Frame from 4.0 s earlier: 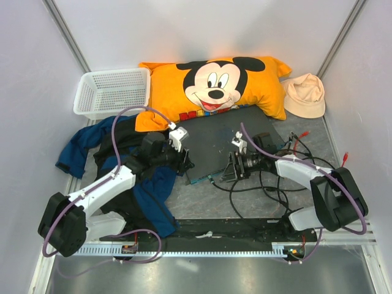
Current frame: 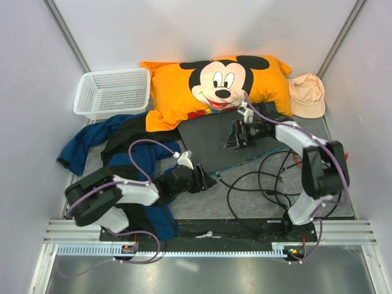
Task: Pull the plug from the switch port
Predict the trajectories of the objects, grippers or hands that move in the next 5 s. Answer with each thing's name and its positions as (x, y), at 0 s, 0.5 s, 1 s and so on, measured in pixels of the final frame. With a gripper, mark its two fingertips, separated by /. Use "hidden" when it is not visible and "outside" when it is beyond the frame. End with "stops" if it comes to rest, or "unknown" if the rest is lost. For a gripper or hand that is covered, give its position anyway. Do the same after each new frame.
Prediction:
robot's left gripper: (207, 183)/(216, 181) (203, 163)/(211, 163) (193, 163)/(196, 162) (193, 175)/(196, 176) (193, 176)/(196, 178) (193, 175)/(196, 176) stops
robot's right gripper: (224, 148)/(234, 148) (228, 190)/(234, 194) (222, 162)/(226, 162) (226, 183)/(232, 184) (215, 177)/(222, 179) (211, 174)/(216, 176) (212, 175)/(217, 176) (216, 178)/(219, 178) (216, 177)/(218, 178) (215, 174)/(218, 176) (218, 174)/(218, 174)

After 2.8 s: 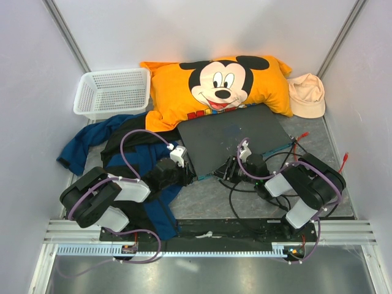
teal-tipped plug of black cable: (219, 177) (219, 177) (219, 177) (219, 177) (219, 177) (219, 177) (220, 179) (227, 191) hidden hidden hidden
robot's left gripper: (193, 175)/(196, 175) (193, 174)/(196, 175) (193, 174)/(196, 176) (193, 174)/(196, 175) (193, 173)/(196, 174) (193, 173)/(196, 174) (193, 173)/(197, 174) (194, 174)/(197, 176) (196, 161)/(200, 163) (188, 150)/(192, 154) (191, 145)/(195, 150)
robot's right gripper: (211, 175)/(216, 176) (213, 175)/(218, 176) (216, 177)/(218, 178) (215, 175)/(218, 176) (216, 174)/(218, 176) (219, 175)/(219, 175) (220, 178)/(220, 178) (221, 183)/(221, 183) (224, 167)/(224, 167) (302, 115)/(302, 115) (306, 133)/(306, 133)

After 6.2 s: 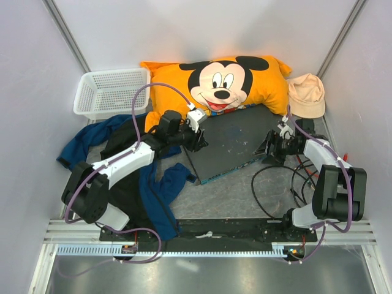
robot's left gripper: (204, 139)/(208, 143) (207, 147)/(211, 151) (207, 153)/(211, 156) (207, 152)/(211, 156) (206, 155)/(211, 158) (206, 155)/(211, 158) (206, 155)/(211, 158) (205, 157)/(210, 160) stops
robot's right gripper: (253, 155)/(262, 161) (252, 169)/(257, 175) (251, 172)/(255, 176) (251, 169)/(254, 173) (251, 165)/(253, 170) (249, 163)/(251, 168) (248, 163)/(249, 166) (248, 162)/(250, 167) (251, 157)/(252, 162) (253, 158)/(254, 162) (248, 163)/(250, 167)

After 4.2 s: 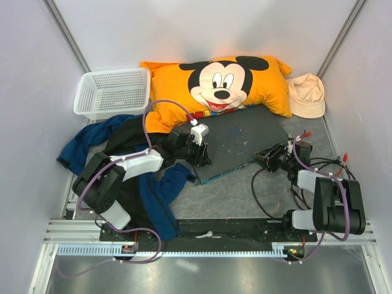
robot's right gripper: (253, 154)/(254, 159) (252, 159)/(254, 164) (248, 163)/(250, 167) (248, 164)/(248, 164) (254, 172)/(254, 172) (251, 164)/(253, 166) (249, 166)/(251, 169) (249, 163)/(251, 166) (249, 161)/(251, 165) (250, 162)/(252, 165) (250, 168)/(253, 171)

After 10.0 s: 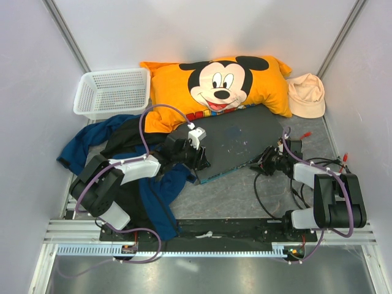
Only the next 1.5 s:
robot's right gripper: (248, 164)/(250, 167) (248, 163)/(250, 166) (246, 163)/(246, 163) (252, 173)/(252, 173)

